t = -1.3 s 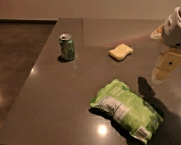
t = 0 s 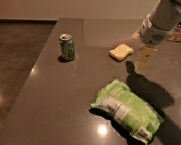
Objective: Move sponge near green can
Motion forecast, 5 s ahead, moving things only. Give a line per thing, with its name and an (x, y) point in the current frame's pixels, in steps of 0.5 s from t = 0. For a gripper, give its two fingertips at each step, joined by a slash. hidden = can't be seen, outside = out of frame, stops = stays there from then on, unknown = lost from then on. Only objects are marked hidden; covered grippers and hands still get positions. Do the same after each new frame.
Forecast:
yellow sponge: (121, 52) (121, 52) (121, 52) (121, 53) (117, 52) (111, 51) (100, 52) (89, 58) (81, 62) (80, 61) (81, 60)
robot gripper: (138, 71)/(133, 36) (134, 69)/(128, 38) (130, 67)/(123, 40) (125, 66)/(118, 44) (119, 62)/(114, 47) (112, 59)/(108, 47) (102, 60)/(97, 48) (91, 66)/(86, 53) (83, 70)/(78, 56) stops

